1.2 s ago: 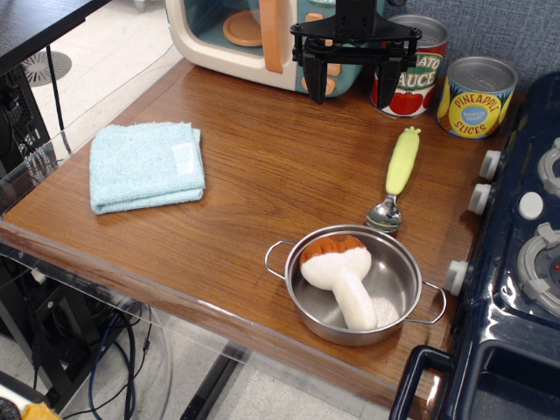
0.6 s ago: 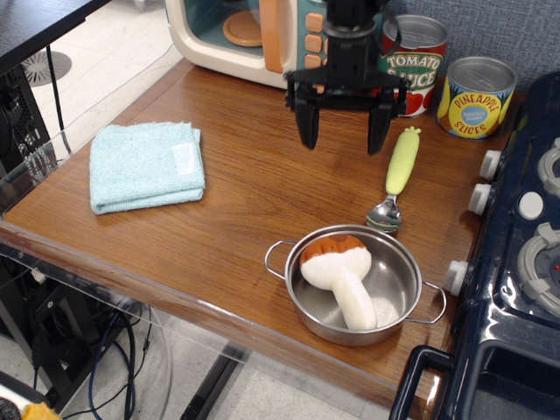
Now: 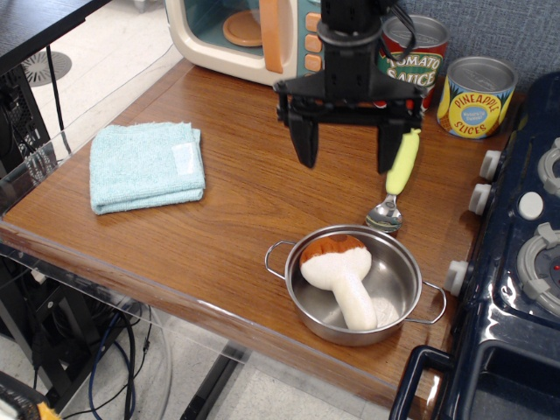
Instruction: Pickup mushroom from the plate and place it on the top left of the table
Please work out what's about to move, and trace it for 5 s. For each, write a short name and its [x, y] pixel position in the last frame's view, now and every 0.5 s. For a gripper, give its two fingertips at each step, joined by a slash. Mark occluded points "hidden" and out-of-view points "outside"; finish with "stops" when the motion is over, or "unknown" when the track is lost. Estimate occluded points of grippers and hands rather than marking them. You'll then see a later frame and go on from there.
plush mushroom toy: [339, 279] [338, 280] [333, 282] [336, 278] [345, 270] [343, 256] [340, 191] [337, 125] [300, 90] [254, 93] [228, 95]
steel pot with handles: [353, 284] [353, 284] [351, 285] [354, 279] [361, 270] [361, 272] [362, 273] stops
black robot gripper: [309, 167]/[384, 172] [331, 245]/[413, 244] [318, 274]/[394, 278] [322, 281]/[381, 287] [336, 275]/[371, 279] [335, 259]/[367, 265] [332, 192]/[363, 194] [328, 124]/[358, 124] [293, 90]/[318, 88] [248, 92]/[270, 90] [220, 95]/[245, 92]

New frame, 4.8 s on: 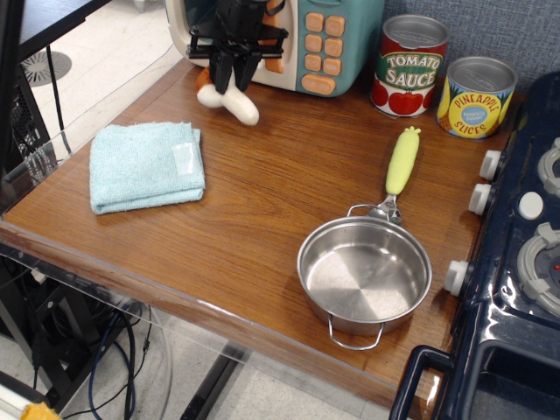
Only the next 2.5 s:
black robot gripper: [221, 94]/[242, 91] [217, 96]/[250, 94] [213, 99]/[258, 97] [212, 76]/[267, 73] [220, 56]/[283, 51] [223, 60]/[287, 55]

